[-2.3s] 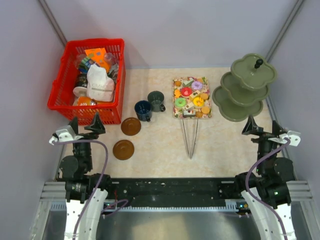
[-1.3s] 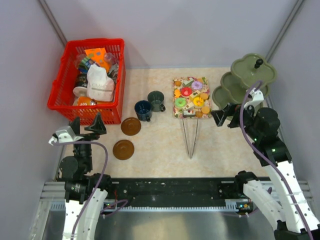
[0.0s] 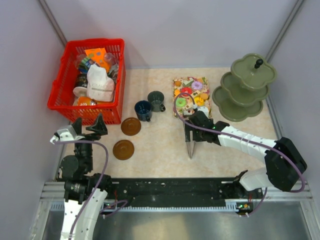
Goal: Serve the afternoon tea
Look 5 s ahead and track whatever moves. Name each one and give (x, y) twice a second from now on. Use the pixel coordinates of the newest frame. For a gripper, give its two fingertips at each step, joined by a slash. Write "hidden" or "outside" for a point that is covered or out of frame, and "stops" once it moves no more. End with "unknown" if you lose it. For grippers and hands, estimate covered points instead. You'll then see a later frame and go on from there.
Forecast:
metal tongs: (190, 135) (191, 133) (192, 131) (194, 129) (196, 126) (189, 128) (181, 129) (180, 129) stops
robot's left gripper: (80, 117)/(99, 113) (81, 117)/(100, 113) (81, 117)/(100, 113) (82, 117)/(101, 113) (108, 107)/(124, 105) (151, 116)/(163, 115) (167, 118)/(177, 116) (171, 118)/(179, 116) (173, 118)/(178, 116) stops
robot's right gripper: (188, 137)/(203, 136) (194, 135)/(200, 135) (196, 133)/(197, 133) (200, 130)/(200, 130) (203, 126)/(203, 126) (195, 129)/(195, 129) (188, 129)/(188, 129) (187, 129)/(187, 129) (185, 128)/(185, 128) (184, 127)/(184, 127) (178, 124)/(191, 123)

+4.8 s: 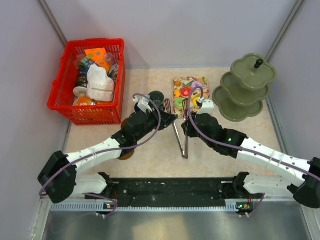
robot's right gripper: (182, 125)/(186, 124) (175, 125)/(192, 124) (170, 132)/(185, 130) (172, 132)/(182, 130) (173, 133)/(182, 131) (174, 134)/(180, 132) (175, 133)/(180, 132) (176, 133)/(180, 132) (175, 134)/(179, 133) (175, 134)/(179, 133) (172, 135)/(179, 132)

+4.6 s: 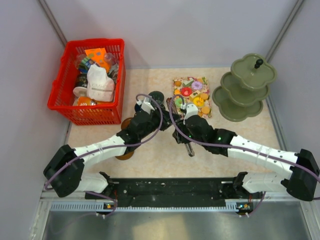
metal tongs: (181, 127) (181, 128) (181, 128) (182, 129) (185, 131) (194, 131) (204, 129) (206, 121) (206, 118) (204, 119) (203, 121)
robot's left gripper: (179, 118)/(181, 116) (178, 119)/(180, 117) (179, 119)/(181, 117) (179, 119)/(181, 117) (173, 122)/(177, 117) (126, 98)/(137, 92) (112, 88)/(126, 85) (95, 104)/(114, 102) (89, 105)/(109, 101) stops
robot's right gripper: (173, 134)/(179, 132) (172, 135)/(179, 133) (172, 135)/(180, 132) (175, 134)/(180, 133) (178, 135)/(181, 134) (189, 136)/(191, 135) (202, 136)/(207, 135) (205, 127)/(212, 126) (203, 122)/(211, 121) (201, 124)/(209, 122) (199, 127)/(207, 125)

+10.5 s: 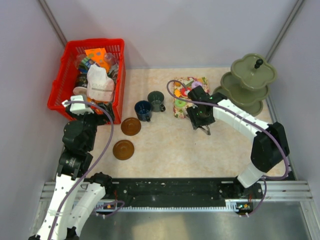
metal tongs: (197, 121) (196, 119) (196, 117) (207, 111) (223, 102) (230, 98) (231, 95) (230, 95) (225, 99) (209, 110) (207, 113)
robot's right gripper: (196, 128)/(205, 125) (196, 127)/(205, 124) (196, 126)/(203, 123) (201, 121)/(208, 118) (217, 105)/(225, 105) (229, 100)/(237, 101) (228, 99)/(236, 100) (226, 98)/(235, 100) (225, 97)/(236, 98) (225, 100)/(236, 102) (211, 116)/(221, 116)

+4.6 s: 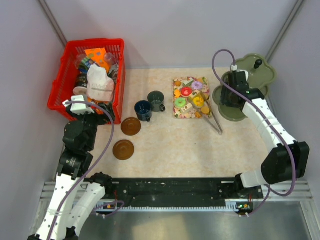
metal tongs: (206, 112) (207, 113) (207, 113) (207, 112) (207, 112) (207, 112) (205, 109) (192, 111) (178, 115) (175, 116) (173, 117)
robot's left gripper: (90, 105)/(110, 102) (90, 105)/(111, 102) (91, 105)/(111, 102) (91, 105)/(111, 102) (91, 105)/(111, 102) (91, 105)/(111, 102) (93, 104)/(113, 102) (120, 103)/(134, 101) (156, 110)/(165, 106) (166, 112)/(173, 109) (169, 112)/(172, 110)
robot's right gripper: (224, 102)/(235, 104) (210, 116)/(220, 116) (211, 121)/(217, 121) (211, 118)/(216, 118) (209, 117)/(214, 116) (208, 123)/(209, 123) (206, 116)/(206, 116) (191, 120)/(191, 120) (175, 126)/(175, 126) (173, 127)/(173, 127) (172, 127)/(173, 126)

